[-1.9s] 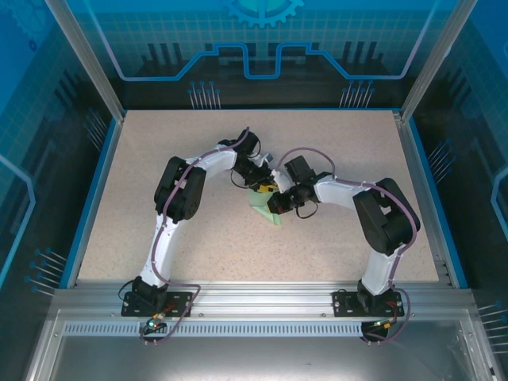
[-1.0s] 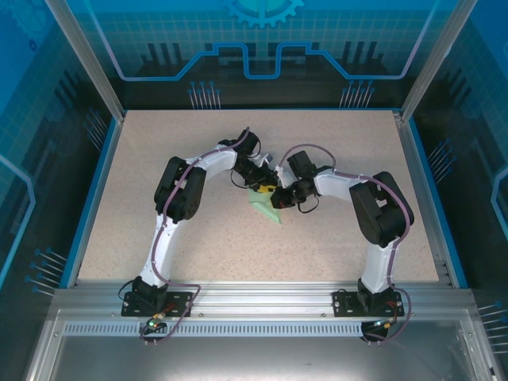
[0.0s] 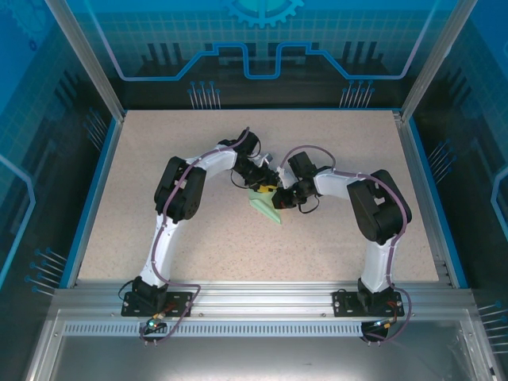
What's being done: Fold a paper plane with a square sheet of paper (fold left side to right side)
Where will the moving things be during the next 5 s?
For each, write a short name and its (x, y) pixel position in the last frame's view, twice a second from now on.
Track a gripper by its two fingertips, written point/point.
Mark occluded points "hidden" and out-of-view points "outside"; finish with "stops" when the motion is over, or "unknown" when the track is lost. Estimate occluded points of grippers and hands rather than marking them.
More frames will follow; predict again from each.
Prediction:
robot's left gripper: (271, 191)/(277, 189) (271, 192)/(277, 189) (271, 191)/(277, 189) (257, 175)/(267, 171) (262, 195)/(269, 192) (264, 203)/(271, 200) (261, 207)/(268, 205) stops
robot's right gripper: (274, 206)/(274, 206) (274, 205)/(274, 205) (275, 206)/(275, 206) (274, 205)/(274, 205) (274, 205)/(274, 205) (274, 205)/(274, 205) (274, 205)/(274, 205) (275, 204)/(281, 204) (270, 217)/(275, 218) (273, 221)/(278, 222) (281, 229)/(285, 229)

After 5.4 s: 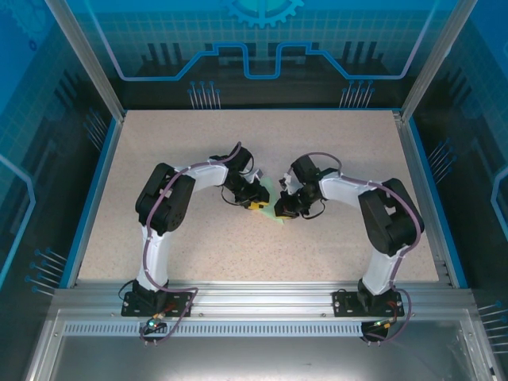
robot's left gripper: (262, 208)/(268, 206) (262, 207)/(268, 205) (267, 210)/(272, 208) (270, 214)/(274, 213) (271, 217)/(274, 216) (271, 217)/(273, 216) (261, 211)/(263, 210) (242, 200)/(247, 198) (227, 202)/(240, 195) (238, 211)/(251, 203) (249, 207)/(262, 201)
robot's right gripper: (276, 216)/(276, 216) (279, 221)/(280, 221) (280, 222)/(280, 222) (280, 222)/(280, 222) (280, 222)/(280, 222) (280, 222)/(280, 222) (280, 222)/(280, 222) (279, 221)/(282, 221) (276, 203)/(291, 200) (274, 201)/(283, 199) (277, 201)/(282, 200)

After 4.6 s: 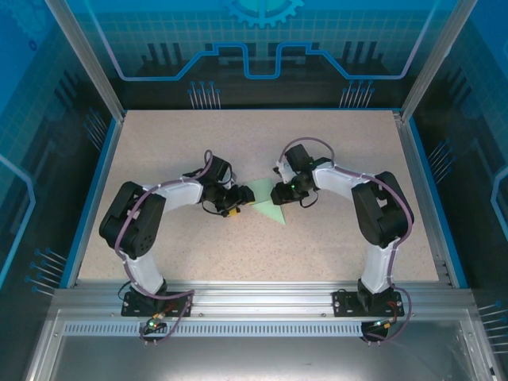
robot's left gripper: (239, 211)/(253, 203) (252, 207)/(264, 201) (259, 202)/(264, 199) (263, 196)/(268, 193) (264, 198)/(268, 195) (263, 196)/(268, 193) (261, 197)/(267, 194) (249, 194)/(261, 187) (234, 198)/(246, 190) (246, 212)/(256, 207) (258, 203)/(266, 198)
robot's right gripper: (275, 201)/(282, 200) (277, 201)/(282, 200) (280, 203)/(292, 199) (273, 213)/(285, 206) (272, 216)/(283, 209) (270, 214)/(280, 208) (272, 213)/(279, 209) stops

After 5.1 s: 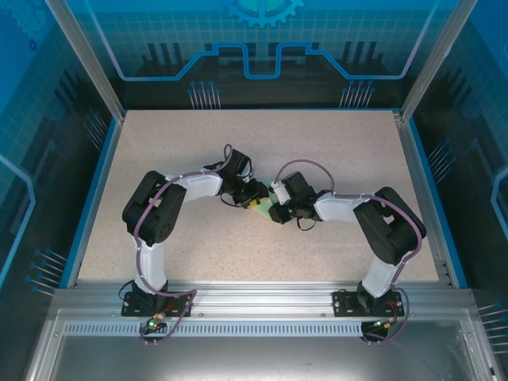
robot's left gripper: (259, 203)/(267, 199) (261, 204)/(269, 200) (261, 204)/(269, 200) (251, 205)/(263, 199) (269, 201)/(277, 198) (267, 207)/(274, 205) (266, 208)/(274, 205) (267, 211)/(269, 210) (275, 218)/(276, 217) stops
robot's right gripper: (272, 214)/(276, 211) (271, 215)/(277, 211) (279, 219)/(287, 217) (284, 209)/(292, 208) (284, 210)/(288, 210) (276, 219)/(279, 220) (278, 224)/(281, 225) stops

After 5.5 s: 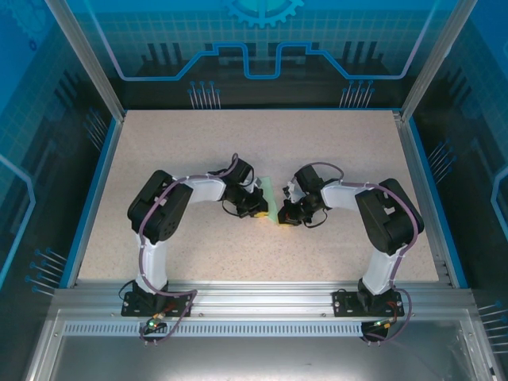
robot's left gripper: (266, 213)/(266, 213) (260, 210)/(261, 210) (256, 208)/(257, 207) (250, 204)/(252, 203) (224, 192)/(234, 186) (235, 207)/(245, 200) (238, 207)/(249, 200) (252, 202)/(260, 197) (257, 199)/(261, 196) (258, 195)/(263, 193) (258, 195)/(263, 192)
robot's right gripper: (280, 224)/(280, 224) (279, 223)/(279, 223) (278, 223)/(278, 223) (278, 222)/(278, 222) (280, 213)/(290, 213) (272, 205)/(282, 203) (273, 202)/(273, 202) (275, 201)/(276, 201) (281, 201)/(294, 196) (267, 219)/(280, 209) (270, 217)/(278, 212)

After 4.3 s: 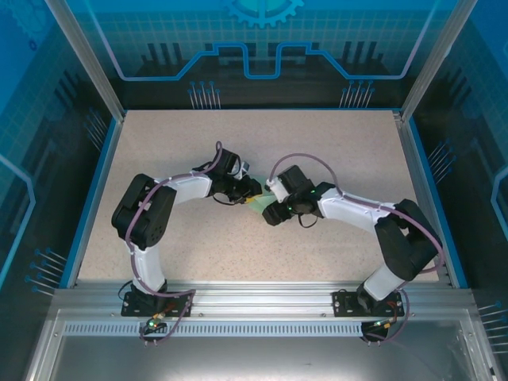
robot's left gripper: (257, 197)/(262, 194) (258, 195)/(263, 192) (257, 196)/(262, 193) (256, 195)/(262, 191) (239, 187)/(252, 178) (240, 200)/(248, 194) (258, 201)/(263, 198) stops
robot's right gripper: (268, 215)/(281, 206) (269, 220)/(279, 212) (272, 217)/(278, 211) (274, 214)/(278, 211) (273, 214)/(276, 213) (273, 215)/(275, 214) (273, 215)/(276, 213) (271, 215)/(276, 213) (275, 208)/(282, 206) (269, 213)/(274, 212) (272, 214)/(273, 214)

